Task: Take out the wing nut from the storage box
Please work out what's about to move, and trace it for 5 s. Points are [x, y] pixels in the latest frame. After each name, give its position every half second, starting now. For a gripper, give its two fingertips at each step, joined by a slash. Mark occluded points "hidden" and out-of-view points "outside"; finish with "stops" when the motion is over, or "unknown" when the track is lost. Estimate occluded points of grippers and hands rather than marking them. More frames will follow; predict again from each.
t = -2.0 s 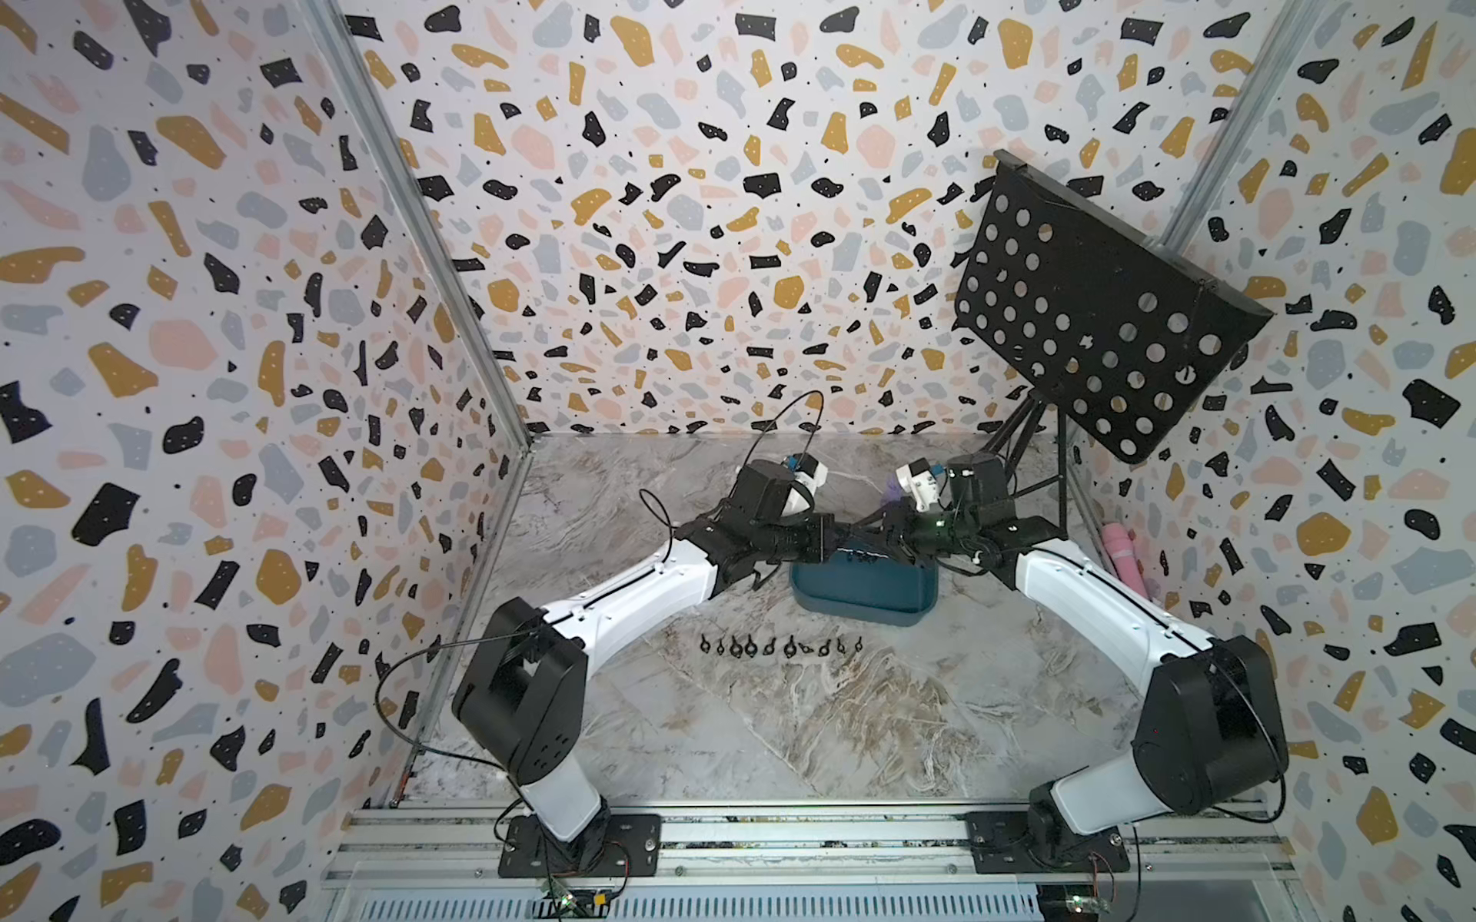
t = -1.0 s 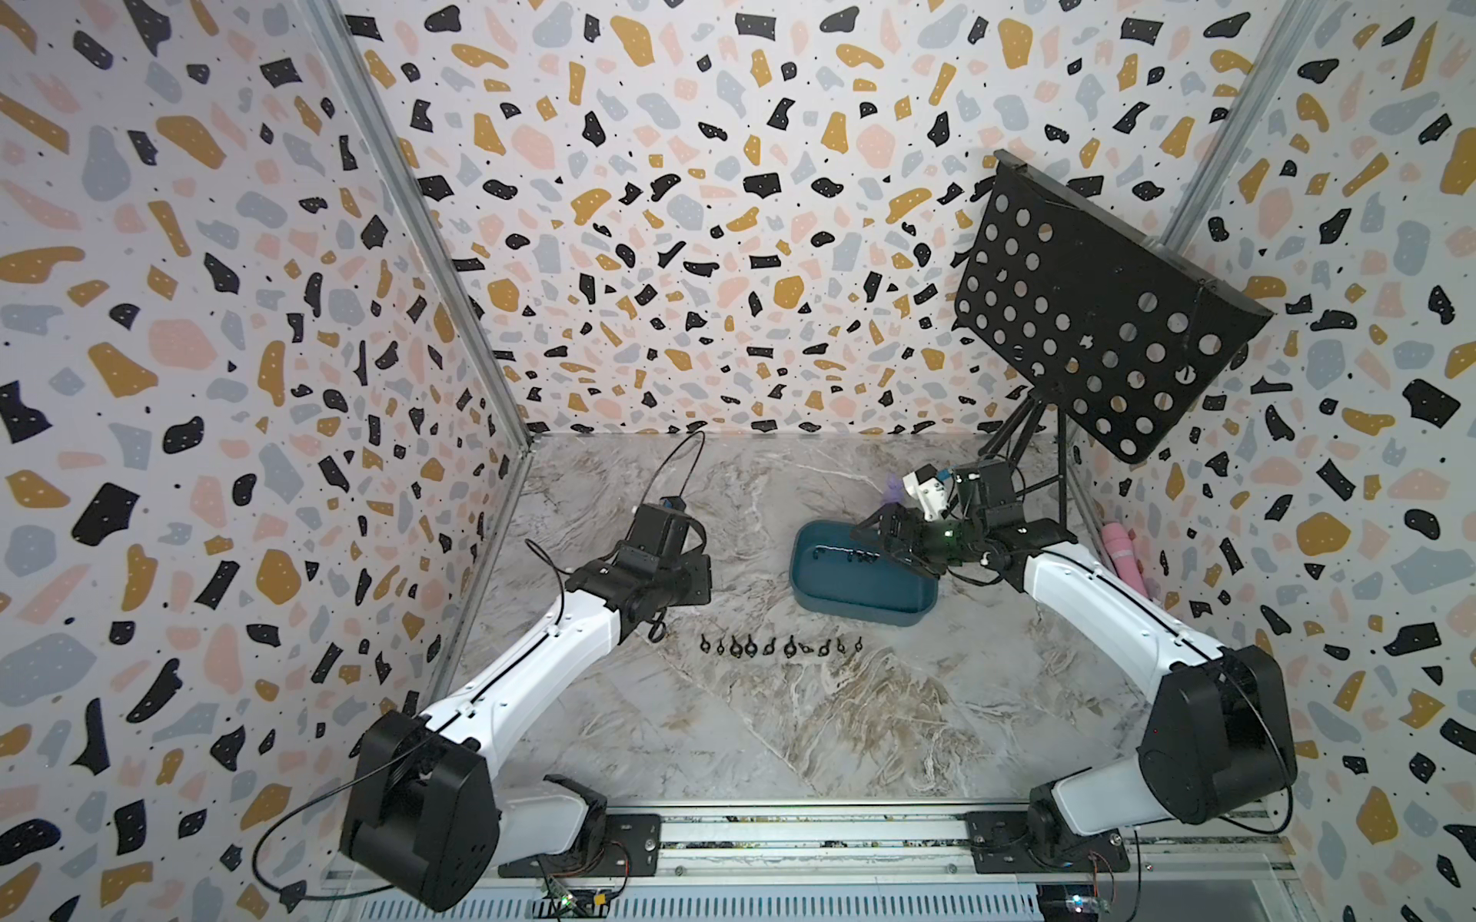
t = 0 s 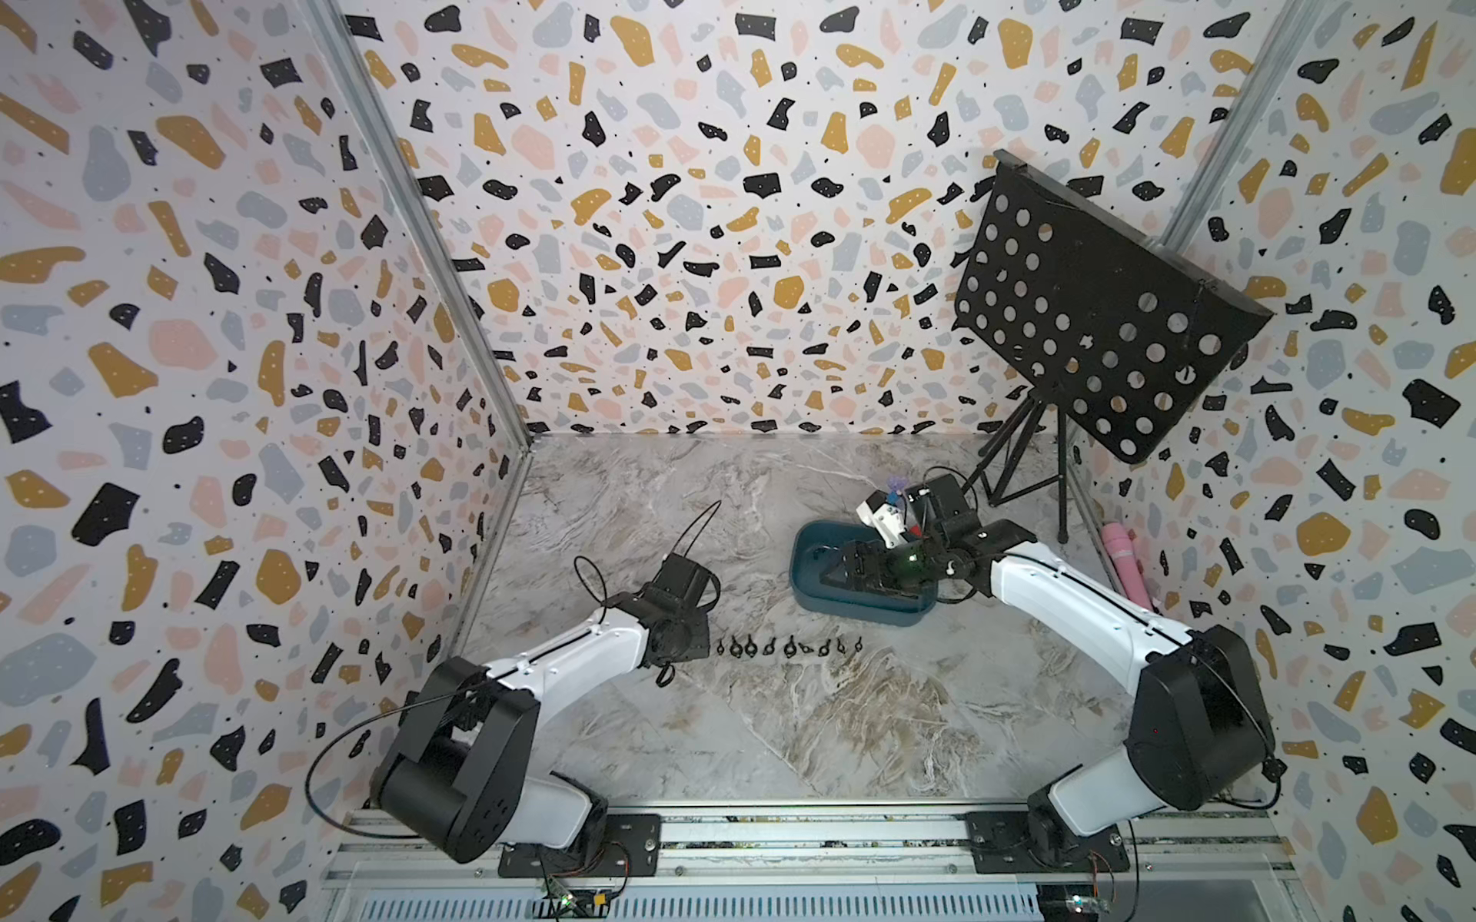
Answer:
left gripper: [697, 643]/[690, 648] [701, 645]/[692, 652] [710, 626]/[703, 643] [735, 571]/[734, 599] [783, 538]/[781, 566] [834, 547]/[824, 569] stops
right gripper: [823, 556]/[821, 576] [823, 556]/[821, 576] [829, 553]/[827, 575] [851, 546]/[851, 572] [876, 542]/[876, 570] [901, 549]/[898, 577] stops

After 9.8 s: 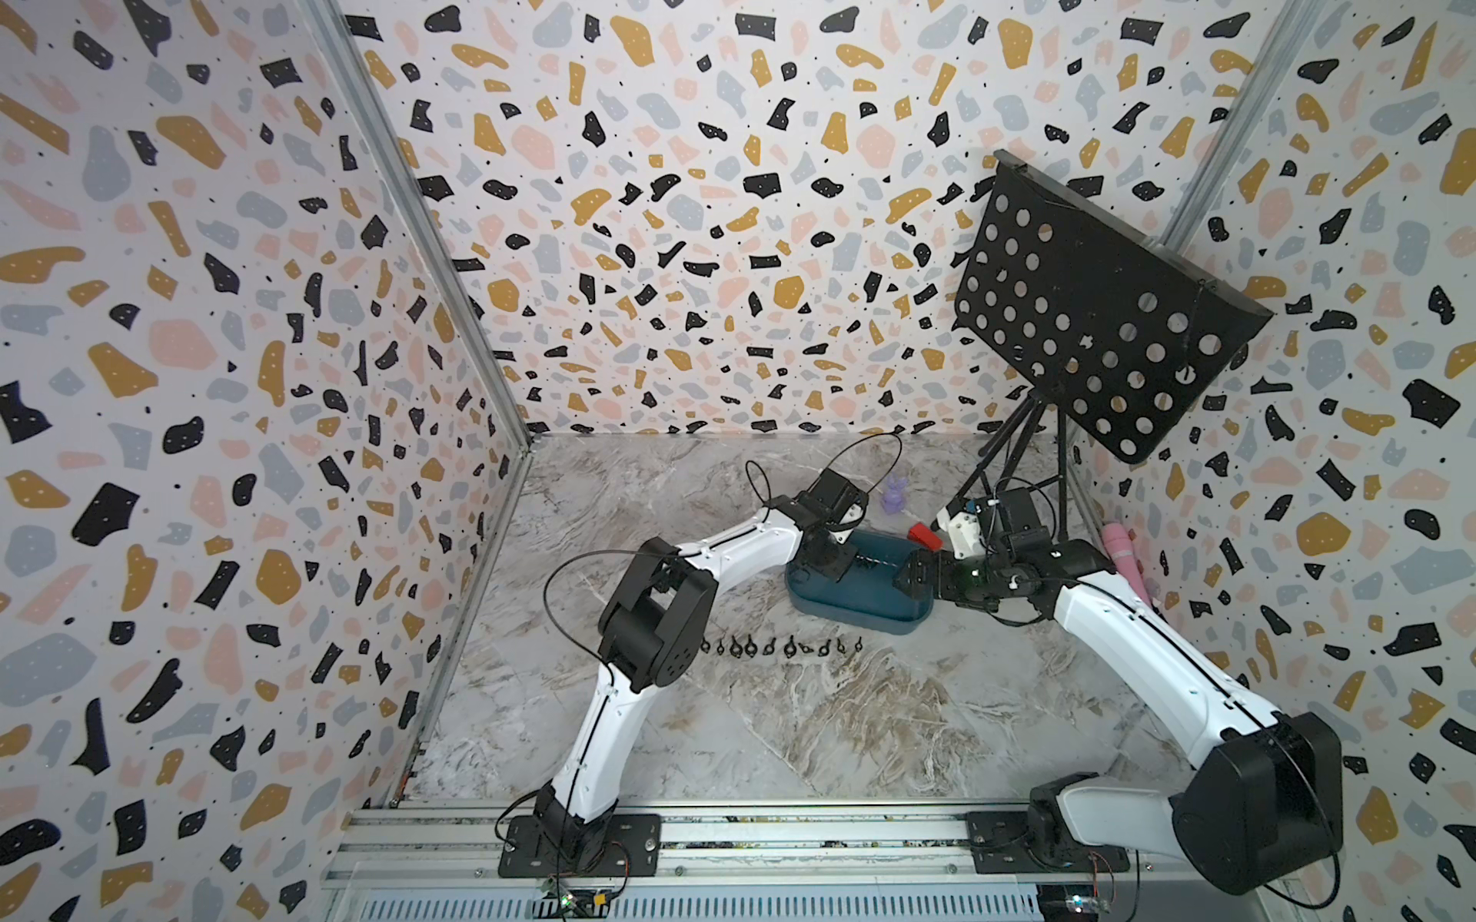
left gripper: [851, 560]/[839, 576] [851, 562]/[839, 576] [851, 560]/[844, 568] [850, 559]/[844, 566] [850, 557]/[844, 564] [849, 556]/[844, 563] [850, 554]/[849, 561] [855, 550]/[855, 557] stops
right gripper: [899, 556]/[895, 581] [899, 556]/[895, 581] [899, 556]/[895, 581] [899, 555]/[894, 580] [898, 554]/[893, 578] [897, 553]/[893, 576] [884, 542]/[880, 563] [872, 534]/[871, 554] [863, 537]/[864, 553] stops

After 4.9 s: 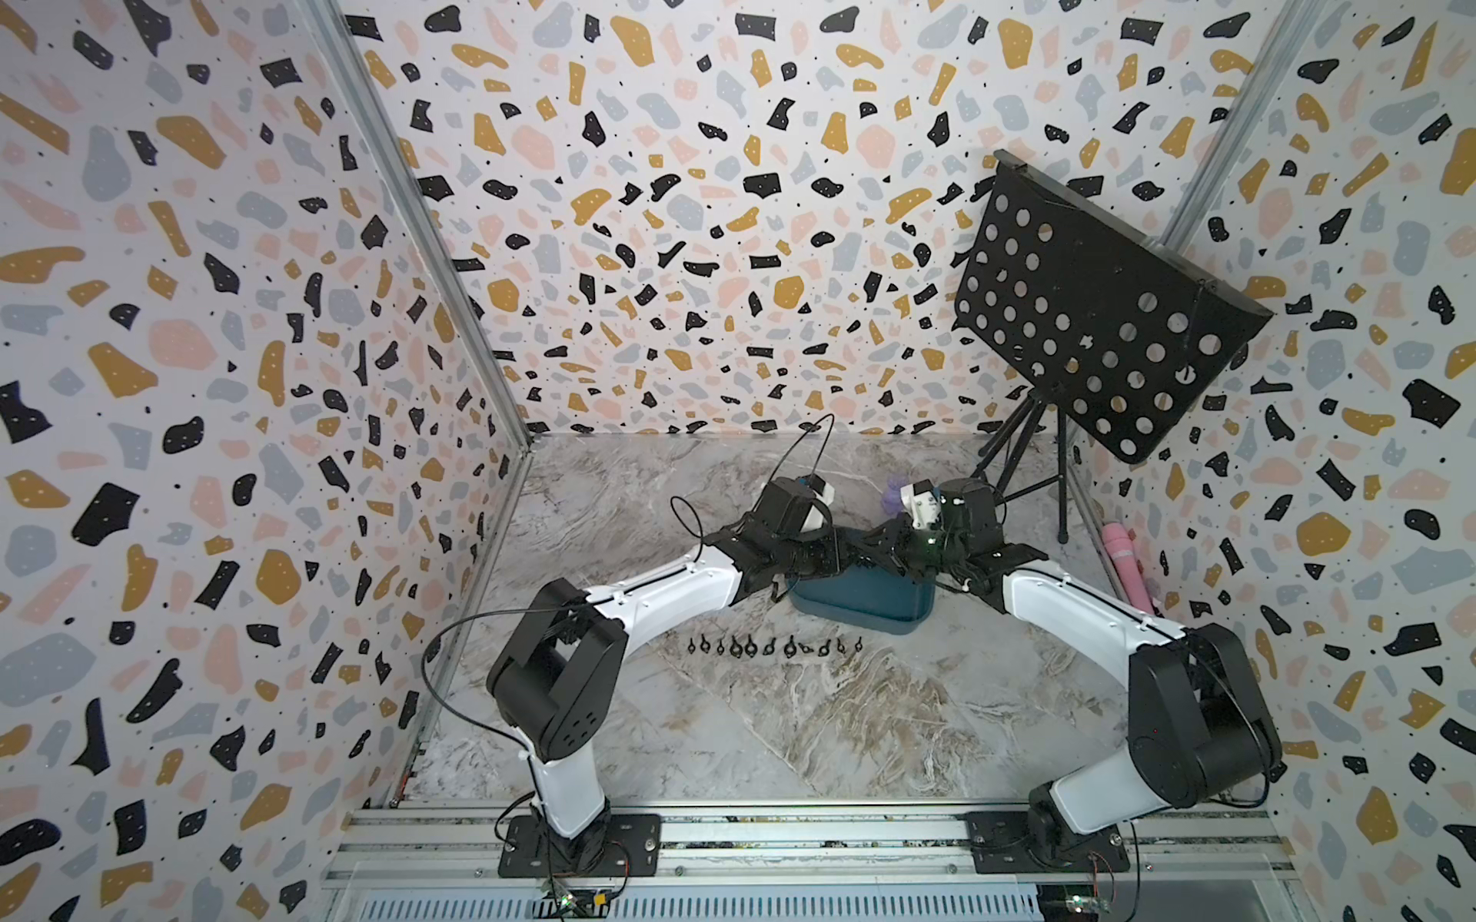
black wing nut: [860, 549] [862, 554] [877, 581] [886, 641] [887, 665] stops
left gripper: [858, 544]/[858, 553] [855, 532]/[860, 552] [828, 519]/[839, 546] [791, 518]/[805, 548] [783, 522]/[794, 553] [781, 526]/[790, 558] [779, 527]/[787, 561] [781, 531]/[784, 567] [809, 537]/[805, 567] [839, 546]/[830, 570] [852, 552]/[839, 572]
right gripper: [858, 544]/[858, 551] [861, 549]/[861, 556] [879, 575]/[879, 582] [886, 629]/[888, 635] [882, 634]/[886, 643] [881, 627]/[885, 639] [887, 623]/[892, 635] [883, 599]/[889, 615] [892, 562]/[895, 588] [909, 555]/[908, 584] [916, 558]/[913, 588]

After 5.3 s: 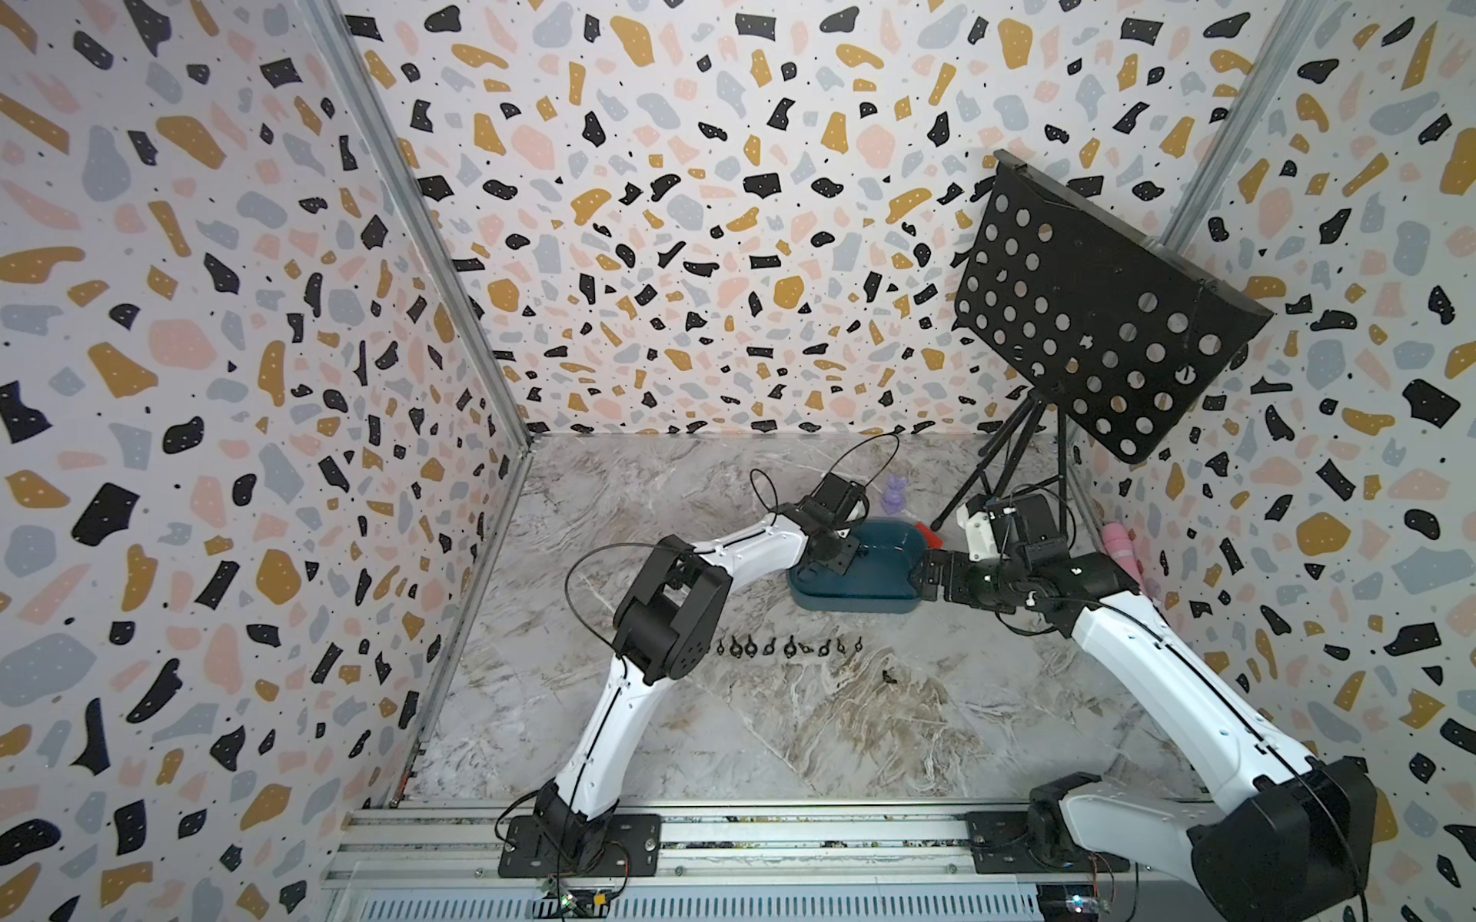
left gripper: [856, 553]/[842, 572] [865, 551]/[849, 567] [867, 556]/[849, 574] [871, 542]/[858, 564] [858, 535]/[848, 560] [841, 530]/[833, 556] [824, 525]/[818, 553] [807, 521]/[803, 553] stops
right gripper: [916, 558]/[913, 588] [913, 558]/[911, 588] [913, 560]/[911, 590] [913, 560]/[911, 590] [908, 556]/[908, 582] [902, 551]/[905, 573] [893, 547]/[898, 564] [870, 549]/[879, 562] [870, 551]/[876, 560] [872, 553]/[876, 558] [867, 532]/[867, 539]

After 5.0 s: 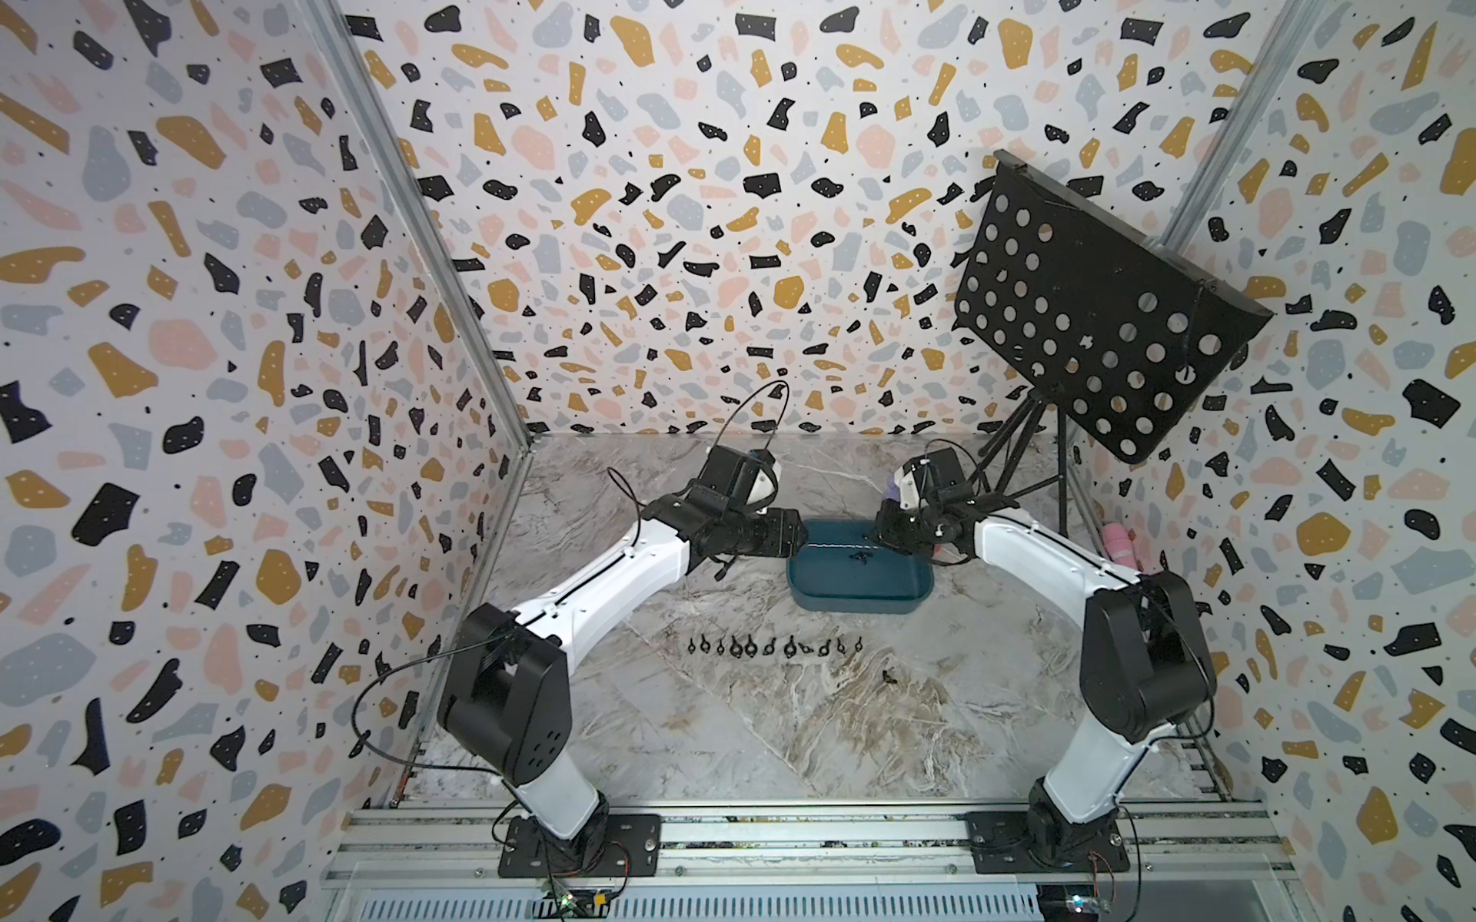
black wing nut: [865, 537] [854, 528] [846, 528] [844, 528] [843, 529] [836, 530] [777, 539] hidden hidden hidden hidden
left gripper: [805, 521]/[805, 546] [827, 515]/[827, 531] [844, 521]/[844, 532] [844, 523]/[844, 530] [843, 525]/[843, 532] [836, 527]/[836, 534] [762, 547]/[761, 554] [696, 605]/[693, 612] [683, 640]/[678, 647] stops

